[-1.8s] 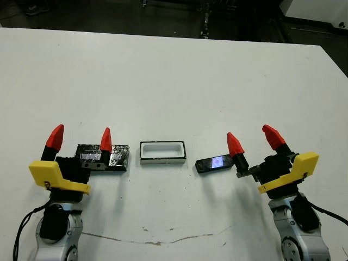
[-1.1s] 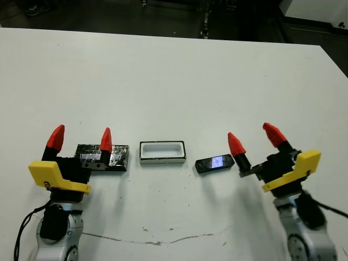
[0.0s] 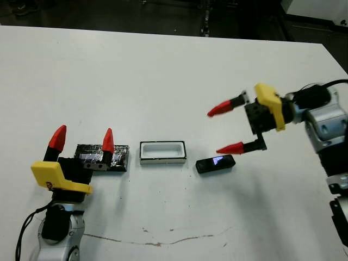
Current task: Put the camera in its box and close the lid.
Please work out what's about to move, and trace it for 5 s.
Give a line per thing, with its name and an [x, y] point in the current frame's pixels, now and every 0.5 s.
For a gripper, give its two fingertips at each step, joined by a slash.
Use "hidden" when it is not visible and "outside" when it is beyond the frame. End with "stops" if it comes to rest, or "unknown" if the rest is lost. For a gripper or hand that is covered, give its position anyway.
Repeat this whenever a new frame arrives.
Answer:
small black camera: [215, 164] [215, 164] [215, 164] [215, 164] [215, 164] [215, 163] [214, 152] [206, 126] [176, 128] [162, 136] [160, 140]
right gripper: [216, 152]/[208, 115] [213, 162]/[202, 127] [212, 168]/[203, 135] [212, 174]/[204, 143] [210, 178]/[204, 150] [208, 171]/[204, 154] [206, 156]/[205, 144] [196, 128]/[200, 117] [167, 130]/[169, 120] [152, 140]/[154, 129] [151, 145]/[152, 133]

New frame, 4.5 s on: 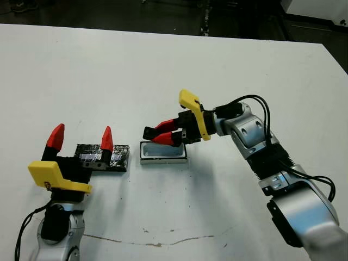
small black camera: [162, 136] [160, 140] [158, 144] [157, 148] [161, 148] [164, 149] stops
right gripper: [152, 140]/[154, 129] [151, 145]/[152, 133] [149, 149]/[150, 137] [147, 153]/[148, 141] [152, 153]/[152, 141] [155, 155]/[155, 142] [160, 152]/[160, 135] [166, 146]/[168, 123] [172, 141]/[175, 112] [187, 118]/[201, 91] [237, 127]/[254, 120]

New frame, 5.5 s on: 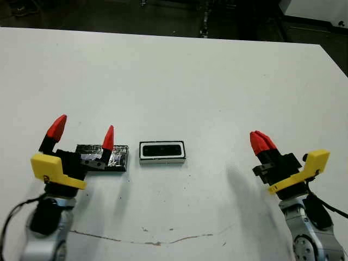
glossy black box lid: [101, 158] [101, 158] [101, 158] [101, 158] [101, 158] [101, 158] [101, 157] [101, 155] [102, 152] [104, 145] [114, 142]
left gripper: [65, 115]/[112, 126] [85, 100]/[103, 134] [105, 103]/[105, 145] [116, 117]/[110, 157] [118, 126]/[110, 166] [119, 132]/[110, 171] [117, 137]/[110, 172] [115, 138]/[113, 167] [113, 137]/[115, 161] [111, 130]/[117, 151] [121, 128]/[128, 148]

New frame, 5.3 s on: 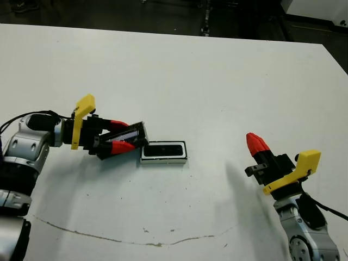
glossy black box lid: [122, 141] [130, 142] [139, 144] [143, 147] [149, 147] [155, 146] [163, 146] [164, 147] [166, 147] [166, 148] [167, 150]
left gripper: [129, 127]/[135, 147] [138, 129]/[142, 150] [147, 130]/[151, 152] [151, 133]/[154, 156] [155, 133]/[159, 155] [161, 132]/[166, 155] [170, 132]/[174, 156] [171, 133]/[175, 157] [173, 134]/[179, 157] [175, 135]/[179, 158] [178, 132]/[180, 162]

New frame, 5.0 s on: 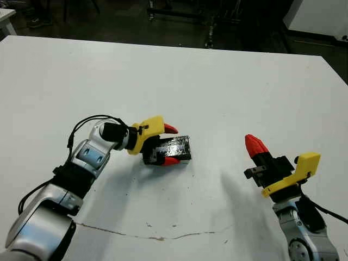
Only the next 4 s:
left gripper: [178, 132]/[180, 162] [181, 128]/[183, 163] [181, 129]/[183, 163] [182, 128]/[185, 162] [198, 130]/[204, 165] [186, 123]/[198, 153] [124, 95]/[149, 111] [78, 103]/[97, 105] [85, 121]/[94, 122]

